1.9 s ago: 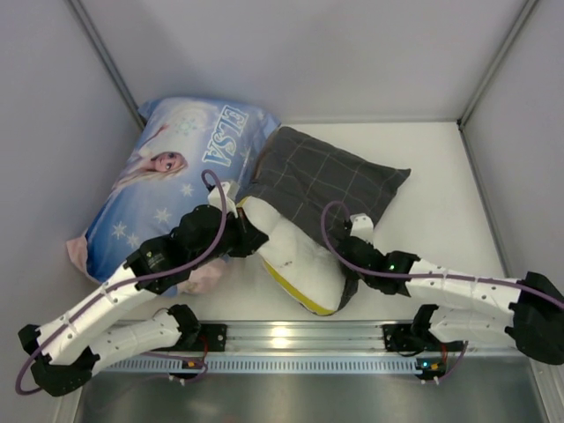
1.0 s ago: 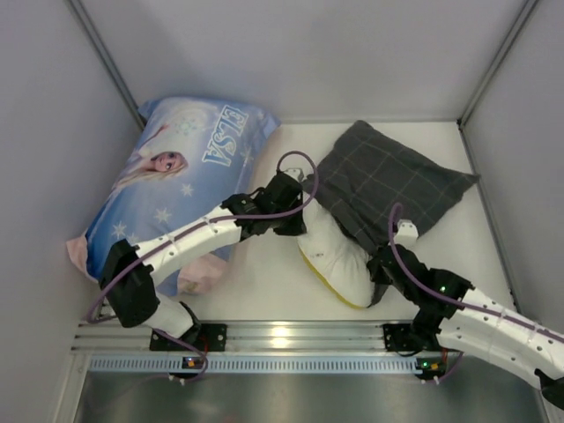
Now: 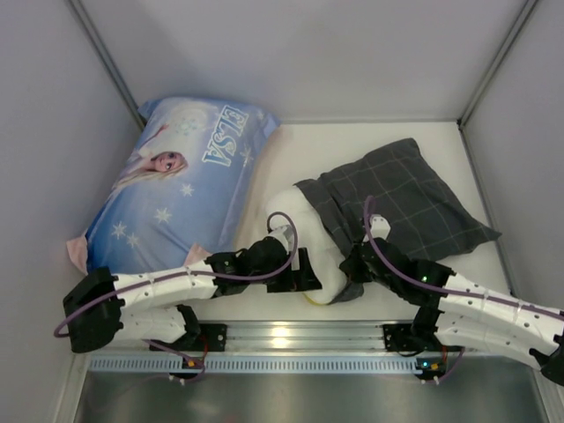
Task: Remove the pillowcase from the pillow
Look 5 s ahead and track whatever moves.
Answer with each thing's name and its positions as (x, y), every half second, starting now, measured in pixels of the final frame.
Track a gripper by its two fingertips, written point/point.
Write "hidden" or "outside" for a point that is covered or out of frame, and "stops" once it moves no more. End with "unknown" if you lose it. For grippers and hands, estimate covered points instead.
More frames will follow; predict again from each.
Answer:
white pillow with yellow band: (365, 222) (366, 222) (367, 222) (321, 228) (309, 229) (307, 232) (308, 233) (318, 238) (323, 241) (321, 239) (315, 237)
dark gray checked pillowcase: (397, 208) (397, 207) (397, 208) (356, 215) (344, 218) (340, 229) (340, 231) (363, 237) (374, 242) (371, 240) (364, 236)
robot's left gripper: (294, 288)/(320, 286) (311, 288)/(333, 285) (320, 279)/(321, 279) (266, 264)/(266, 264) (260, 272)/(260, 272) (257, 278)/(257, 278) (255, 279)/(255, 279) (254, 278)/(255, 278) (259, 275)/(259, 275) (257, 261)/(258, 261) (251, 264)/(251, 264)
robot's right gripper: (341, 265)/(341, 265) (342, 265)/(342, 265) (342, 267)/(342, 267) (328, 264)/(328, 264) (306, 278)/(326, 265) (272, 209)/(296, 196) (274, 197)/(285, 193) (332, 190)/(333, 190) (310, 199)/(339, 192) (340, 270)/(364, 263) (323, 280)/(342, 273)

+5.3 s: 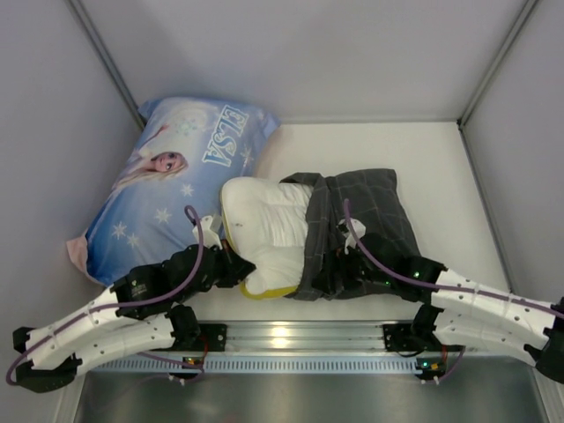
white pillow with yellow band: (312, 236) (302, 233) (274, 234) (280, 235) (283, 236) (285, 237) (291, 236) (293, 236) (294, 237) (294, 238) (288, 237)
dark gray checked pillowcase: (360, 234) (351, 229) (333, 226) (342, 234) (347, 235) (346, 235) (355, 234) (360, 236) (360, 236) (353, 236) (345, 235)
robot's left gripper: (252, 266)/(252, 266) (248, 266)/(248, 266) (217, 266)/(217, 266) (227, 272)/(227, 272) (229, 275)/(229, 275) stops
robot's right gripper: (313, 283)/(334, 274) (332, 267)/(332, 266) (351, 260)/(351, 260) (314, 235)/(345, 224) (295, 184)/(324, 177) (279, 189)/(292, 185) (327, 175)/(328, 175) (299, 189)/(326, 183) (339, 234)/(369, 226) (335, 270)/(355, 266) (332, 273)/(335, 272)

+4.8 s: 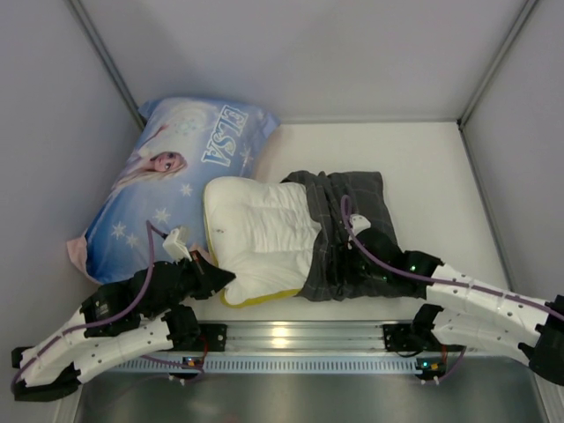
white pillow with yellow band: (293, 238) (275, 236) (248, 239) (241, 241) (233, 244) (230, 243) (212, 246) (171, 255) (181, 268) (177, 271) (218, 260)
dark gray checked pillowcase: (351, 236) (333, 233) (323, 236) (314, 250) (307, 260) (307, 255) (310, 249) (313, 246) (353, 252) (398, 245) (410, 232)
robot's left gripper: (232, 275)/(232, 275) (217, 272)/(217, 272) (182, 276)/(182, 276) (169, 272)/(170, 272) (154, 273)/(154, 273) (154, 273)/(154, 273) (126, 271)/(126, 271) (67, 278)/(67, 277) (64, 278)/(64, 278) (67, 275)/(67, 275) (157, 259)/(157, 259)
robot's right gripper: (325, 275)/(340, 271) (341, 262)/(341, 262) (344, 258)/(352, 258) (337, 256)/(358, 251) (335, 299)/(352, 295) (331, 317)/(331, 317) (367, 234)/(367, 234) (433, 197)/(433, 197) (494, 170)/(495, 170) (525, 155)/(525, 155) (487, 106)/(487, 106)

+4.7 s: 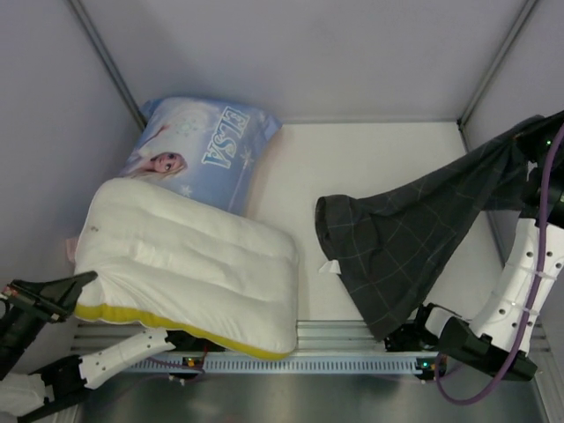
white pillow with yellow band: (189, 271) (244, 250) (262, 242) (253, 243) (247, 244) (261, 240) (275, 236) (279, 236) (290, 233) (320, 213) (354, 179)
dark gray checked pillowcase: (415, 229) (405, 235) (401, 238) (400, 237) (398, 233) (426, 226) (459, 220) (459, 221) (460, 221) (464, 216) (471, 205)
robot's left gripper: (95, 271)/(95, 271) (187, 261)/(187, 261) (187, 265)/(187, 265) (172, 262)/(172, 262) (171, 264)/(171, 264) (194, 265)/(195, 265) (214, 264)/(214, 264) (215, 264)/(215, 264) (221, 261)/(221, 261) (272, 246)/(272, 246) (300, 216)/(300, 216)
robot's right gripper: (526, 122)/(527, 122) (374, 190)/(374, 190) (354, 227)/(374, 235) (365, 226)/(382, 230) (359, 247)/(359, 247) (395, 218)/(395, 219) (397, 218)/(403, 221) (356, 226)/(359, 226) (343, 290)/(343, 290) (330, 280)/(330, 280) (335, 235)/(335, 235)

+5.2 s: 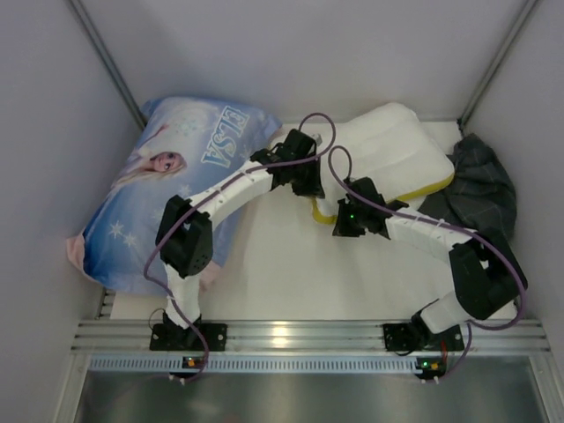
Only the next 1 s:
white pillow with yellow band: (370, 162) (388, 156) (395, 146)
robot's left gripper: (322, 198)/(322, 198) (322, 188)/(323, 188) (328, 160)/(328, 160)
robot's right gripper: (334, 234)/(334, 234) (346, 213)/(347, 213) (346, 213)/(347, 214)

